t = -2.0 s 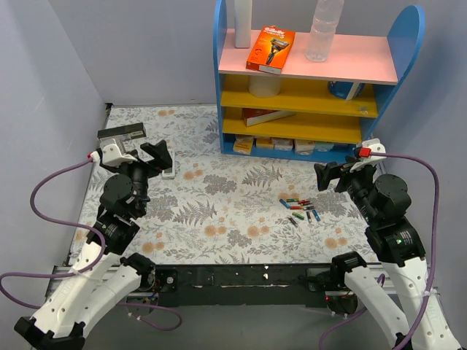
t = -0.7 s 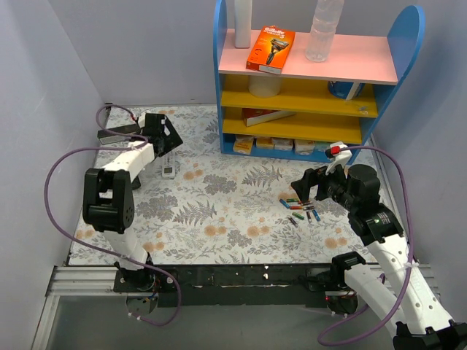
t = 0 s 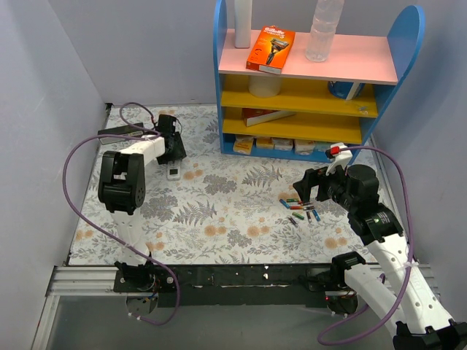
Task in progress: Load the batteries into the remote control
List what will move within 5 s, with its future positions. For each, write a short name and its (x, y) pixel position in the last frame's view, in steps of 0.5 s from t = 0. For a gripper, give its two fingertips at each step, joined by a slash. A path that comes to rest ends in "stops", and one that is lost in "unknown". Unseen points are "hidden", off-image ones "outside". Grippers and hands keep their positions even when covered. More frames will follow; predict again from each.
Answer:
white remote control: (174, 166) (215, 194) (242, 192) (255, 193) (260, 194) (263, 192) (268, 192) (268, 191) (266, 189) (245, 185) (248, 189)
robot's left gripper: (168, 163)/(181, 159) (215, 191)/(227, 191) (248, 183)/(256, 184) (260, 186)/(268, 191) (266, 183)/(274, 190) (257, 180)/(274, 194) (253, 181)/(274, 202) (249, 187)/(263, 200) (254, 195)/(262, 201) (244, 201)/(251, 204) (252, 209)/(257, 211)
robot's right gripper: (294, 183)/(317, 176) (289, 189)/(309, 182) (275, 190)/(290, 186) (273, 175)/(284, 181) (267, 180)/(275, 186) (269, 182)/(272, 184) (271, 179)/(274, 181) (272, 179)/(275, 181) (269, 172)/(280, 179) (277, 168)/(293, 159) (266, 189)/(273, 169)

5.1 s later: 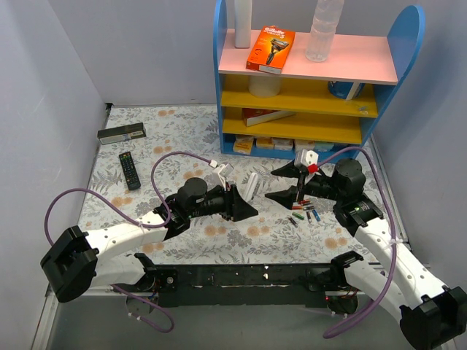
white remote control: (249, 190) (250, 189) (250, 186) (251, 187) (250, 187) (249, 189) (245, 183) stops
robot's left gripper: (253, 209)/(258, 211) (254, 208)/(259, 210) (255, 206)/(260, 208) (255, 206)/(260, 208) (255, 206)/(260, 208) (255, 209)/(260, 211) (251, 198)/(254, 199) (247, 203)/(251, 204) (248, 203)/(251, 204) (248, 201)/(251, 203) (240, 198)/(250, 204)
robot's right gripper: (265, 193)/(270, 173) (260, 198)/(262, 182) (260, 194)/(262, 178) (259, 190)/(262, 174) (258, 191)/(260, 176) (255, 191)/(257, 178) (253, 199)/(253, 192) (251, 183)/(263, 167) (240, 169)/(256, 168) (239, 174)/(247, 175) (242, 170)/(251, 171)

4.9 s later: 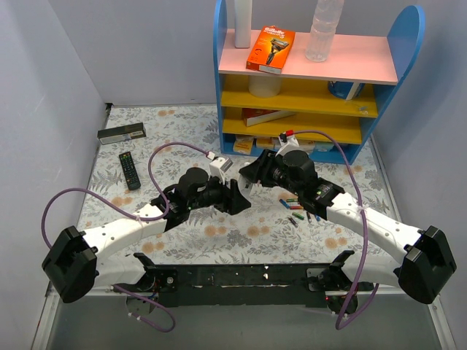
robot's right gripper: (242, 170)/(251, 172) (242, 168)/(251, 171) (242, 168)/(251, 171) (244, 164)/(262, 158) (244, 187)/(252, 162) (243, 194)/(247, 171) (242, 189)/(247, 165) (242, 188)/(246, 166) (243, 189)/(247, 168) (242, 189)/(246, 168) (242, 190)/(244, 177)

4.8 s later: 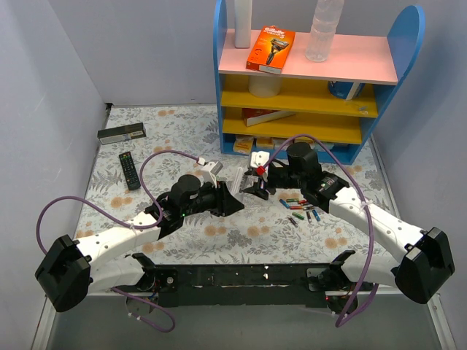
robot's left gripper: (240, 204)/(244, 205) (238, 206)/(242, 208) (235, 205)/(240, 206) (234, 201)/(238, 201) (235, 202)/(239, 203) (235, 202)/(239, 203) (235, 203)/(239, 204) (234, 202)/(239, 203) (232, 205)/(237, 207) (230, 209)/(235, 210) (227, 205)/(232, 206)
robot's right gripper: (242, 190)/(244, 175) (241, 189)/(243, 179) (237, 196)/(238, 188) (239, 205)/(243, 186) (238, 194)/(243, 173) (235, 191)/(240, 170) (236, 191)/(239, 174) (235, 190)/(239, 172) (234, 189)/(236, 178) (233, 188)/(234, 182) (229, 202)/(229, 198)

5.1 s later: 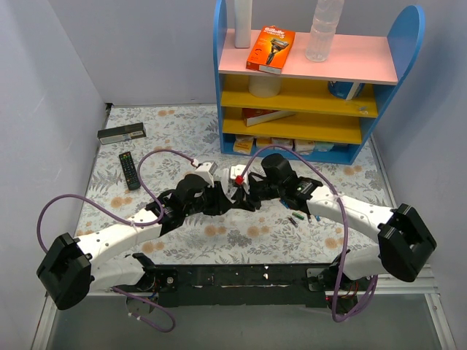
white remote control: (227, 185) (227, 182) (228, 180) (228, 177) (228, 176) (228, 177) (229, 175) (231, 182) (230, 183) (230, 183) (230, 179)
robot's left gripper: (227, 203)/(232, 204) (228, 200)/(233, 201) (230, 198)/(234, 198) (231, 193)/(236, 194) (231, 193)/(236, 194) (227, 193)/(237, 195) (220, 189)/(236, 198) (222, 190)/(234, 203) (231, 189)/(239, 199) (232, 186)/(239, 197) (235, 187)/(243, 195)
robot's right gripper: (231, 206)/(231, 199) (238, 186)/(248, 169) (235, 173)/(249, 160) (226, 175)/(243, 171) (222, 177)/(235, 176) (222, 175)/(231, 173) (223, 173)/(230, 166) (226, 184)/(231, 173) (225, 186)/(229, 174) (225, 185)/(229, 173) (224, 182)/(232, 173)

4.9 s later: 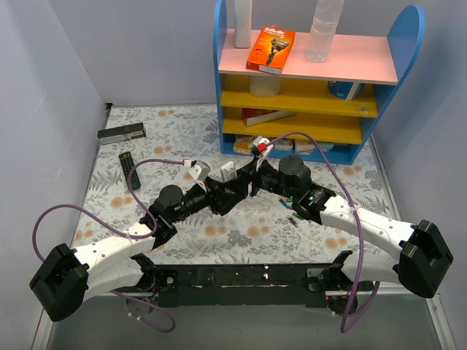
white remote control: (230, 179) (228, 179) (228, 181) (226, 191) (225, 199) (224, 198) (221, 191) (219, 189) stops
robot's left gripper: (235, 187)/(243, 196) (234, 188)/(239, 192) (232, 191)/(241, 198) (230, 194)/(239, 208) (236, 203)/(240, 216) (237, 203)/(240, 214) (230, 194)/(236, 204) (228, 191)/(234, 200) stops
robot's right gripper: (224, 182)/(232, 173) (223, 183)/(231, 173) (223, 184)/(230, 174) (221, 196)/(224, 183) (221, 206)/(222, 191) (221, 205)/(222, 190) (220, 198)/(226, 176) (223, 166)/(237, 161) (222, 172)/(232, 169) (219, 176)/(226, 173) (214, 177)/(221, 175)

